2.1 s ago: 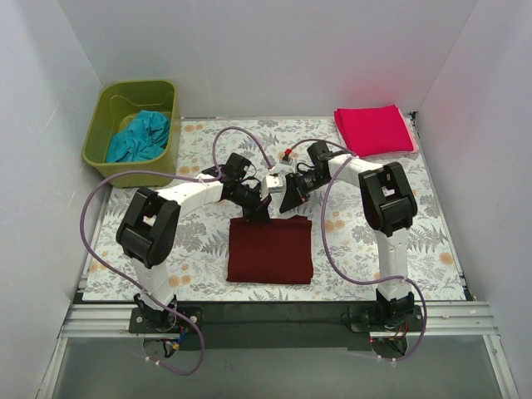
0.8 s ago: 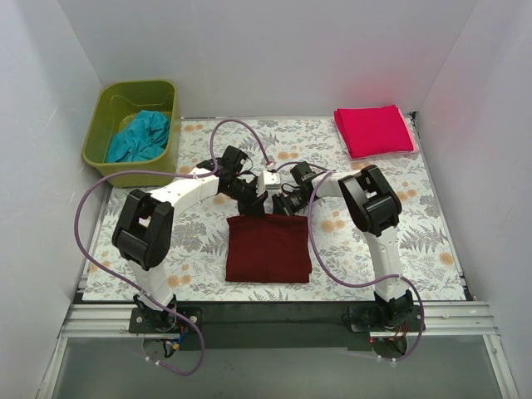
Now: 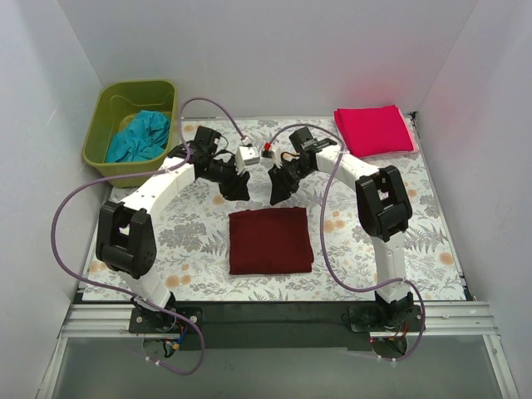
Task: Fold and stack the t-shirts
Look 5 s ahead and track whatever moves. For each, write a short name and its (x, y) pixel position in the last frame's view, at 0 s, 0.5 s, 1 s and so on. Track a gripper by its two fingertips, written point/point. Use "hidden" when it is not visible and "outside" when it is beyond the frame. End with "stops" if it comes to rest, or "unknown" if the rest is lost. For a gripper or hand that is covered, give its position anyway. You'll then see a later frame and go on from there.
dark red folded t-shirt: (270, 241) (270, 241) (270, 241) (270, 241) (269, 239) (266, 233) (271, 226) (273, 223) (274, 220) stops
robot's left gripper: (249, 201)/(254, 202) (239, 213)/(246, 212) (236, 215)/(243, 215) (235, 218)/(242, 218) (241, 208)/(241, 208) (243, 207)/(243, 207) (237, 183)/(252, 179) (262, 198)/(271, 178) (257, 191)/(260, 168) (270, 212)/(276, 187) (259, 238)/(268, 213)
robot's right gripper: (271, 203)/(274, 197) (296, 199)/(301, 191) (299, 210)/(302, 204) (300, 212)/(301, 209) (298, 213)/(298, 209) (299, 210)/(299, 208) (303, 184)/(315, 165) (279, 198)/(289, 198) (284, 185)/(294, 188) (278, 204)/(286, 207) (286, 226)/(294, 233)

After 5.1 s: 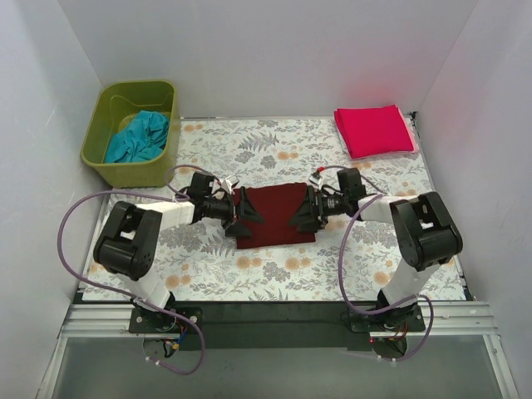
dark red folded t-shirt: (275, 216) (274, 217) (273, 212) (273, 212) (273, 212) (273, 212) (273, 212) (275, 214) (276, 215) (277, 216) (287, 199)
robot's left gripper: (257, 236)/(266, 211) (262, 200)/(269, 177) (247, 193)/(253, 169) (279, 200)/(297, 204) (302, 244)/(308, 251) (311, 240)/(314, 244) (314, 237)/(314, 237) (319, 232)/(319, 232) (318, 230)/(318, 230) (319, 228)/(319, 228) (306, 220)/(320, 227)
robot's right gripper: (288, 222)/(296, 227) (277, 186)/(285, 189) (287, 174)/(295, 176) (317, 167)/(334, 165) (335, 192)/(354, 199) (333, 199)/(350, 207) (325, 208)/(338, 222) (305, 203)/(315, 217) (300, 199)/(307, 212) (299, 193)/(305, 204) (299, 186)/(300, 186)

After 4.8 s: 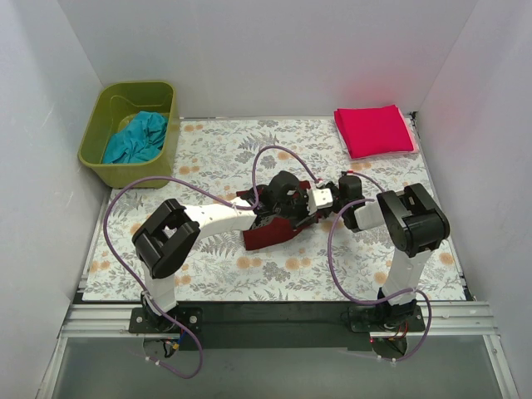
dark red folded t-shirt: (276, 216) (297, 182) (314, 148) (327, 130) (339, 118) (347, 116) (360, 113) (369, 119) (372, 127) stops
robot's left gripper: (318, 228)/(319, 228) (282, 203)/(299, 205) (258, 218)/(277, 216) (253, 219)/(273, 217) (249, 221)/(271, 220) (249, 221)/(271, 220) (249, 224)/(270, 223) (249, 226)/(271, 224) (249, 225)/(272, 222) (240, 194)/(262, 182) (232, 188)/(251, 172)
robot's right gripper: (301, 200)/(302, 200) (304, 158)/(304, 158) (324, 122)/(325, 122) (336, 102)/(336, 102) (341, 92)/(341, 92) (347, 88)/(348, 88) (369, 83)/(369, 83) (385, 97)/(385, 97) (387, 101)/(406, 89) (390, 92)/(417, 76) (367, 153)/(393, 143)

